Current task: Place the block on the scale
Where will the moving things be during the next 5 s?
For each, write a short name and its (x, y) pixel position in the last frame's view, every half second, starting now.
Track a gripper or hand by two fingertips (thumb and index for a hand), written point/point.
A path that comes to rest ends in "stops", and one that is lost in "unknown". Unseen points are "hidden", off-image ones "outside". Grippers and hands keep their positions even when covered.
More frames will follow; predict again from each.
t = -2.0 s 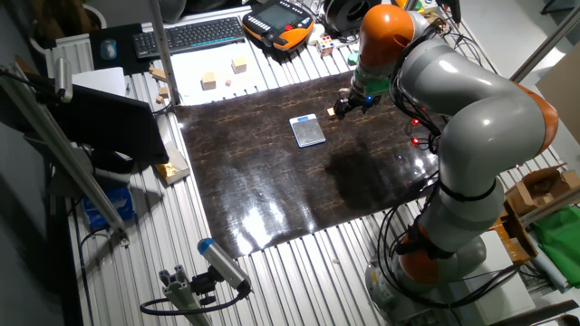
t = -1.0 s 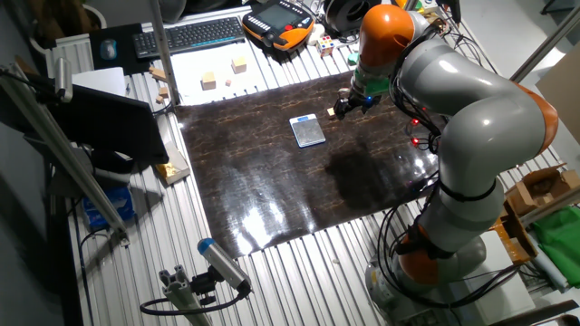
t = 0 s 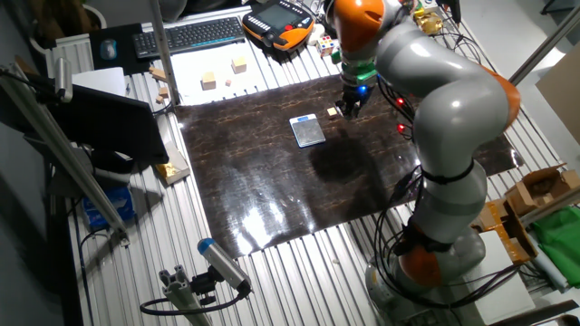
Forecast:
gripper: (348, 118)/(353, 115) (350, 117)/(350, 117) (350, 117)/(350, 117) (350, 117)/(350, 117) (350, 117)/(350, 117) (351, 116)/(351, 116) (345, 108)/(351, 107) (336, 103)/(347, 100) (328, 99)/(341, 95) (326, 102)/(340, 98) (325, 105)/(339, 101)

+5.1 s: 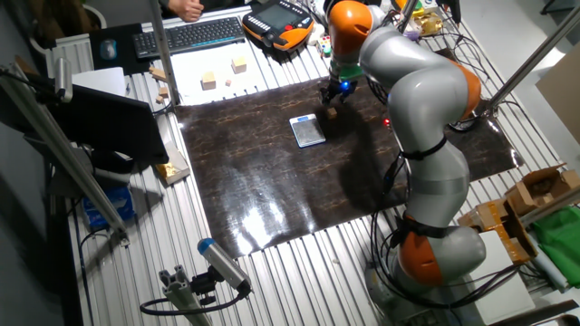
small wooden block: (332, 112) (332, 112) (332, 112) (332, 112) (332, 112) (332, 112) (329, 110) (328, 110) (325, 112) (323, 113) (320, 114)
gripper: (325, 105)/(339, 101) (325, 105)/(340, 101) (323, 108)/(338, 104) (322, 111)/(336, 106) (323, 113)/(337, 109) (325, 113)/(333, 110) (322, 112)/(329, 110) (320, 115)/(328, 113) (321, 115)/(328, 114) (321, 115)/(328, 113) (311, 119)/(319, 118)

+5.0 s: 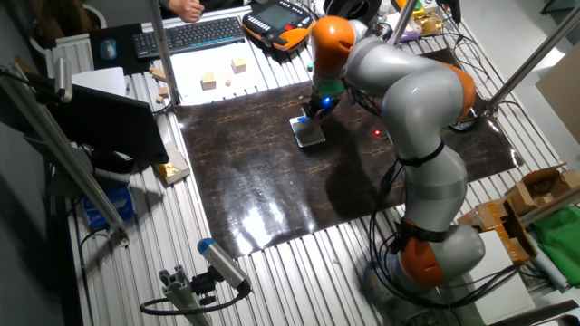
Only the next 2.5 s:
small wooden block: (320, 114) (315, 119) (311, 125) stops
human hand: (201, 5)/(197, 9) (201, 5)/(197, 9) (201, 5)/(197, 9) (203, 6)/(199, 10) (209, 7)/(204, 12) (215, 9)/(209, 15)
gripper: (311, 119)/(319, 118) (304, 125)/(312, 123) (303, 126)/(311, 125) (302, 125)/(315, 123) (315, 121)/(320, 120) (330, 119)/(330, 119)

